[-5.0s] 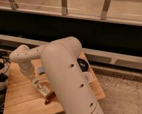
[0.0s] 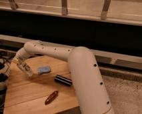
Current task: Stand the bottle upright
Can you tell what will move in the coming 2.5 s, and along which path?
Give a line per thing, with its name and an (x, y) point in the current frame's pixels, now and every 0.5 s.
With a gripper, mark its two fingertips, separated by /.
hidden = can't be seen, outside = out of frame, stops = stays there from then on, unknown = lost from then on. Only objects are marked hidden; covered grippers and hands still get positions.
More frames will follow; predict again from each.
white labeled bottle: (25, 69) (24, 67) (22, 66) (22, 66) (23, 66) (22, 67)
robot's right gripper: (12, 63)/(13, 62) (13, 63)/(14, 62) (10, 62)/(10, 61) (9, 62)/(10, 60) (8, 65)/(12, 57) (9, 65)/(12, 58)

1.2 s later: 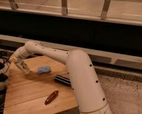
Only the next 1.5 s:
robot's right gripper: (9, 61)/(10, 60) (9, 64)/(11, 59) (9, 64)/(12, 58) (9, 65)/(12, 58)

